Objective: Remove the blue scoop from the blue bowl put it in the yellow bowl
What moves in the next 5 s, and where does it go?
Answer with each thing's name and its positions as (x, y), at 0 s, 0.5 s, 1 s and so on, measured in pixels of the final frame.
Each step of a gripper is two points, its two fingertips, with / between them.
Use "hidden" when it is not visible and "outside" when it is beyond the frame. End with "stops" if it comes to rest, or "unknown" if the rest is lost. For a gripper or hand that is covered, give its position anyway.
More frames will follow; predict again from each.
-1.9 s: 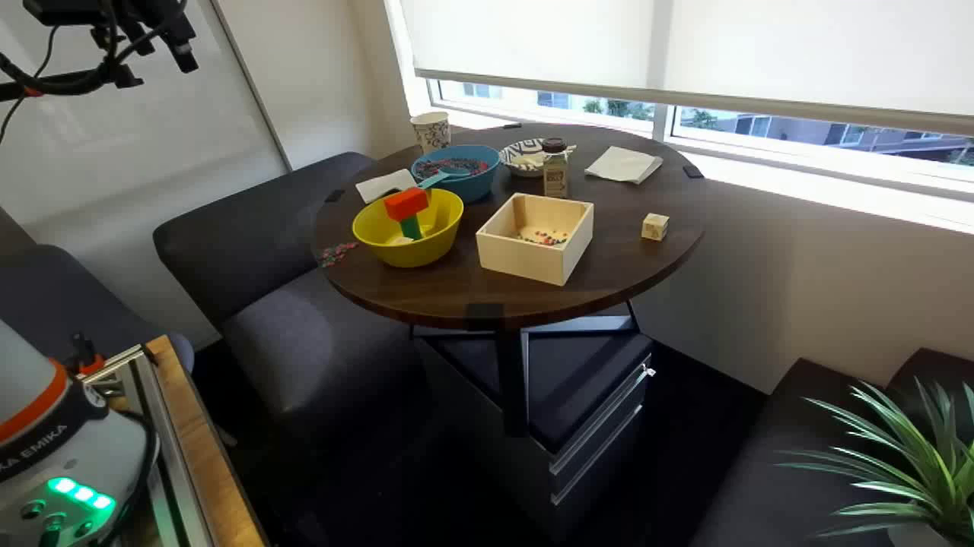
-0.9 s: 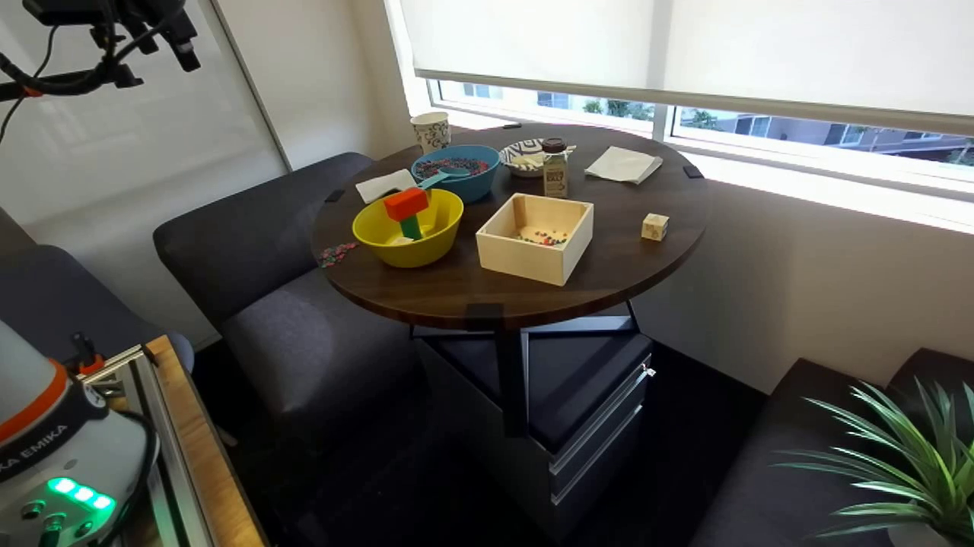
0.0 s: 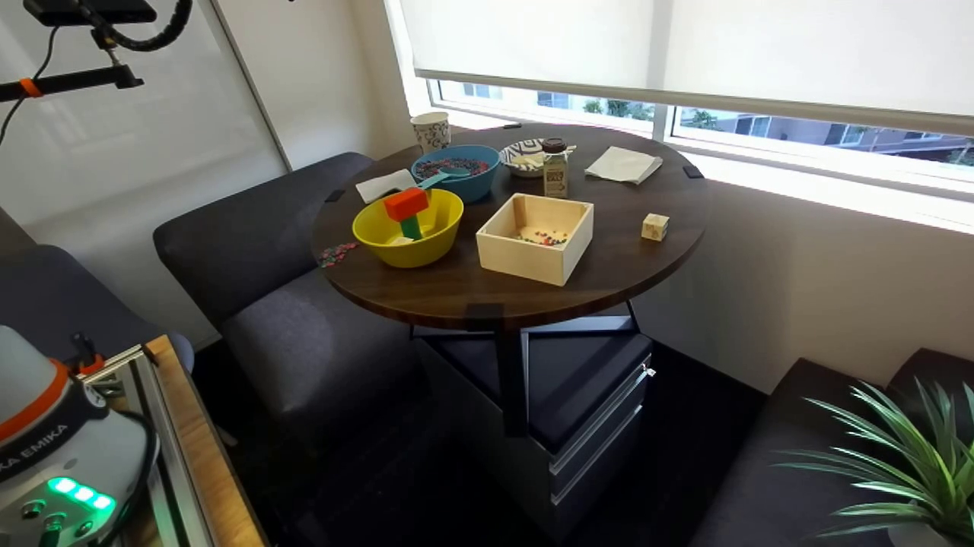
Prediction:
gripper: outside (306, 11)/(287, 2) (322, 69)/(313, 60) (334, 79)/(328, 69) (380, 113)/(365, 103) (386, 114)/(362, 109) (399, 134)/(365, 131) (403, 140)/(369, 136) (417, 171)/(379, 162) (434, 174)/(396, 166) (451, 184)/(416, 179)

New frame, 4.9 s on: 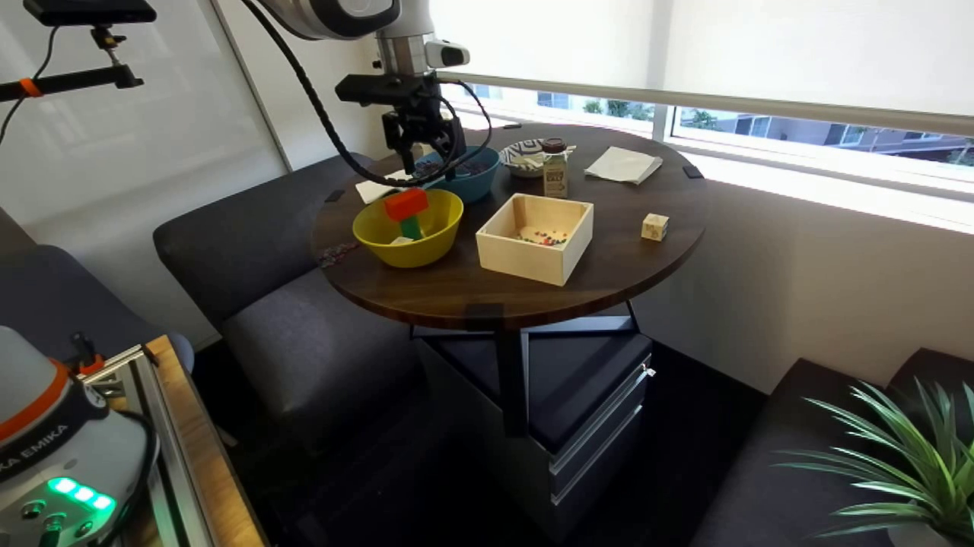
blue scoop: (446, 176) (448, 177) (448, 176) (437, 155) (421, 117) (404, 109) (374, 136) (361, 160) (361, 199) (359, 213) (373, 211)
small wooden block: (400, 245) (417, 246) (428, 246) stops
gripper: (449, 180)/(412, 175) (446, 189)/(422, 185) (438, 188)/(427, 186) (428, 163)/(417, 162) (412, 113)/(399, 112) (391, 103)/(375, 104) (347, 132)/(328, 132) (348, 142)/(329, 141) (350, 186)/(330, 185) (348, 196)/(329, 196) (363, 193)/(344, 195)

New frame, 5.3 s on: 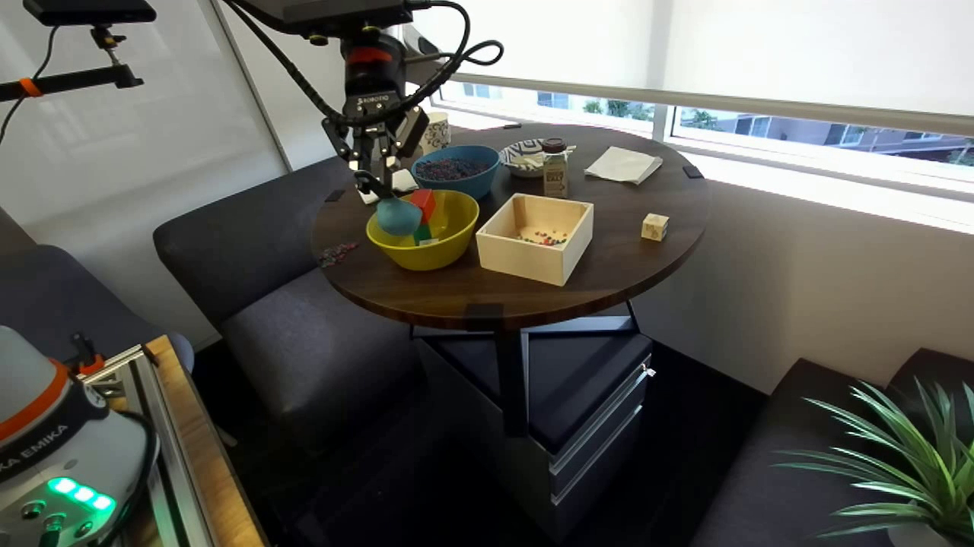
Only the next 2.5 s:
blue scoop: (391, 210) (407, 211) (407, 214) (399, 229) (404, 245) (409, 246)
orange block: (420, 207) (420, 207) (420, 206) (421, 204) (430, 217) (438, 229)
gripper: (385, 189)/(367, 191) (408, 189)/(390, 191) (402, 191)/(384, 193) (399, 190)/(378, 192) (417, 183)/(361, 189) (415, 166)/(349, 170)

